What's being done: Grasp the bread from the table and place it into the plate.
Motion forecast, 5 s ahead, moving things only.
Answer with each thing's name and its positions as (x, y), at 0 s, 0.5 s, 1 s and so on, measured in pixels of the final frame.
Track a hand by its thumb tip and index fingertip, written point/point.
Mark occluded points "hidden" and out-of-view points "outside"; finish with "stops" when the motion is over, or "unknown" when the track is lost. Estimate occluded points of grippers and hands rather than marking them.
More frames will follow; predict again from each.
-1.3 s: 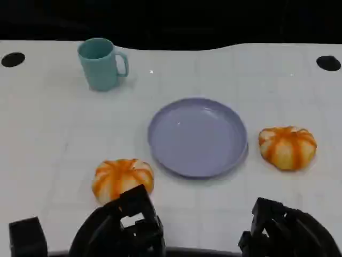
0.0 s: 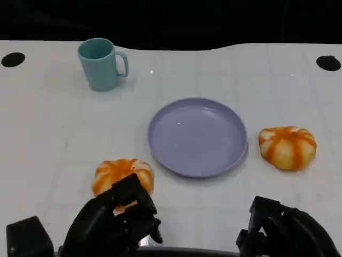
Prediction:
orange-striped bread roll: (123, 182) (123, 182) (123, 182) (123, 182) (122, 180) (122, 173) (121, 169) (120, 169) (119, 163) (125, 146) (150, 131)
left robot hand: (158, 221)/(160, 241) (154, 218)/(163, 174) (142, 212)/(152, 149) (137, 208)/(148, 156) (133, 205)/(140, 161) (139, 194)/(139, 157) (141, 187)/(138, 156) (141, 187)/(138, 157) (141, 180)/(138, 150) (147, 162)/(147, 133) (172, 148)/(176, 120)

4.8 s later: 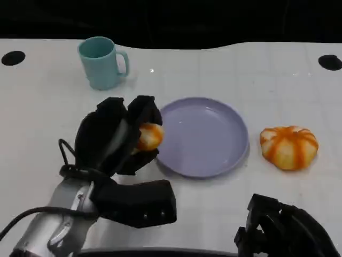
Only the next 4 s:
orange-striped bread roll: (134, 135) (168, 127) (177, 131) (180, 146) stops
left robot hand: (157, 152)/(160, 123) (188, 144)/(194, 118) (193, 148)/(203, 119) (187, 157)/(208, 110) (190, 153)/(206, 101) (191, 163)/(194, 131) (173, 203)/(166, 212) (165, 214)/(160, 236) (160, 220)/(160, 246)
right robot hand: (239, 235)/(247, 254) (237, 238)/(246, 256) (237, 241)/(246, 256) (237, 242)/(246, 256) (237, 242)/(247, 256) (237, 241)/(247, 256) (236, 240)/(246, 255) (238, 240)/(248, 255) (240, 240)/(250, 255)

